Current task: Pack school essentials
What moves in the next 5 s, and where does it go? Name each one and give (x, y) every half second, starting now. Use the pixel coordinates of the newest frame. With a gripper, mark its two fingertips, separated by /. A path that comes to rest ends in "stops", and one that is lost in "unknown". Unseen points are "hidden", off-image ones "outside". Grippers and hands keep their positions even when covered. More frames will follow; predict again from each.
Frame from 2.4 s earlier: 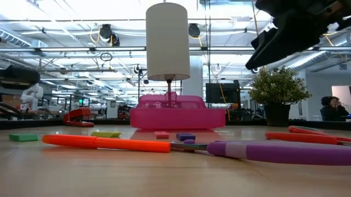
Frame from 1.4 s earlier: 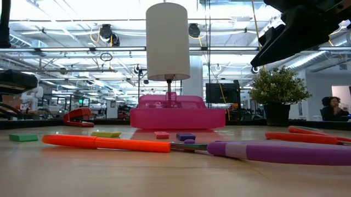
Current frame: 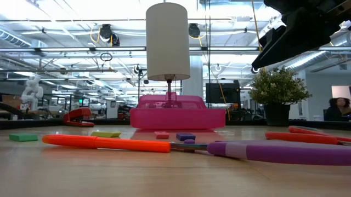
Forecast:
wooden pencil: hidden hidden hidden hidden hidden hidden hidden (66, 26) (143, 41) (168, 78) hidden
robot's left gripper: outside outside outside outside outside outside outside (73, 25)/(70, 25) (168, 38)/(168, 38) (192, 69)/(193, 70) (188, 106)/(189, 107)
robot's right gripper: (263, 62)/(256, 65) (262, 62)/(255, 65) (262, 62)/(255, 65) (262, 62)/(255, 65) (262, 62)/(255, 65) (262, 62)/(255, 65) (262, 62)/(255, 65) (263, 64)/(256, 66) (270, 69)/(262, 69) (276, 55)/(269, 56) (278, 52)/(270, 53)

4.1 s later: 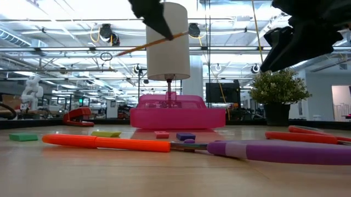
orange highlighter pen: (106, 143) (106, 143) (106, 143) (106, 143) (106, 143) (106, 143) (106, 143) (106, 143) (100, 143) (93, 143) (107, 113)
wooden pencil: (155, 43) (170, 83) hidden hidden hidden hidden hidden hidden hidden hidden hidden
robot's left gripper: (172, 38)/(172, 38) (192, 76)/(193, 76) (188, 106)/(189, 108) (189, 82)/(191, 84) (150, 31)/(150, 30) (127, 34)/(127, 33) (116, 40)/(114, 38) (113, 36)/(112, 35) (114, 35)/(112, 34) (118, 30)/(116, 28) (117, 28)/(115, 26)
robot's right gripper: (272, 67)/(264, 68) (277, 55)/(270, 57) (278, 52)/(270, 53) (258, 36)/(252, 40) (209, 40)/(206, 47) (149, 44)/(152, 54) (123, 83)/(131, 91) (123, 137)/(129, 136) (128, 143)/(131, 141) (129, 159)/(130, 158) (124, 105)/(125, 106)

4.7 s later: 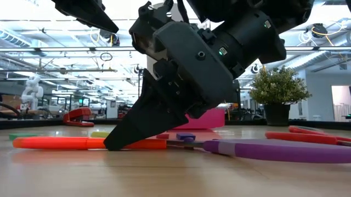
orange highlighter pen: (90, 143) (119, 93) (148, 43) (167, 22) (168, 45) (170, 76) (172, 96) hidden hidden hidden hidden
robot's left gripper: (118, 30)/(116, 28) (115, 27)/(113, 24) (116, 27)/(114, 24) (117, 25)/(115, 23) (120, 21)/(118, 18) stops
robot's right gripper: (127, 153)/(128, 153) (135, 75)/(135, 76) (171, 28)/(171, 29) (179, 26)/(179, 28) (178, 47)/(177, 48) (178, 74)/(178, 74) (181, 96)/(181, 96) (182, 110)/(182, 110) (184, 112)/(183, 111) (189, 90)/(189, 90) (212, 41)/(211, 46)

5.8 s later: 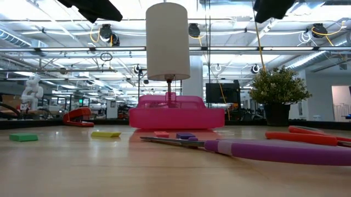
purple scissors: (259, 149) (259, 149) (259, 149) (259, 150) (259, 149) (256, 147) (254, 147) (253, 76) (244, 135) (245, 137) (245, 137)
red scissors: (320, 137) (320, 137) (320, 137) (320, 137) (320, 137) (320, 137) (320, 137) (320, 137) (326, 134) (330, 140) (330, 140)
robot's right gripper: (266, 6)/(260, 22) (277, 20)/(268, 38) (300, 81)/(281, 92) (296, 121)/(277, 123) (291, 149)/(273, 144) (291, 156)/(277, 149) (294, 169)/(287, 165) (286, 83)/(279, 86) (249, 46)/(248, 47) (249, 73)/(243, 77) (277, 133)/(264, 131)

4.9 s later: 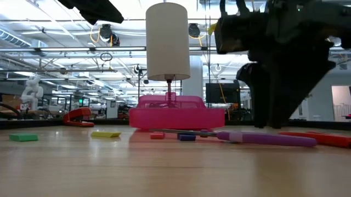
purple scissors: (245, 137) (245, 138) (245, 137) (234, 122) (208, 84) (195, 82) (179, 74) hidden hidden hidden hidden
robot's right gripper: (275, 127)/(262, 126) (271, 144)/(260, 139) (275, 156)/(272, 154) (258, 124)/(255, 124) (227, 89)/(226, 91) (212, 87)/(211, 87) (194, 79)/(194, 79) (198, 105)/(196, 104) (200, 106)/(198, 106) (201, 88)/(200, 89) (263, 35)/(258, 40)

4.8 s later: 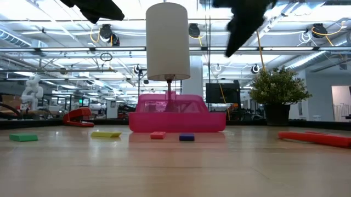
red scissors: (330, 140) (330, 140) (330, 140) (330, 140) (330, 140) (330, 140) (327, 140) (304, 130) (290, 111) (240, 91) (189, 67)
robot's right gripper: (230, 54)/(228, 56) (297, 37)/(286, 43) (315, 102)/(294, 101) (316, 113)/(291, 111) (317, 114)/(288, 112) (326, 141)/(294, 138) (313, 142)/(301, 141) (306, 136)/(294, 134) (289, 115)/(278, 114) (258, 108)/(250, 107) (206, 77)/(204, 78)

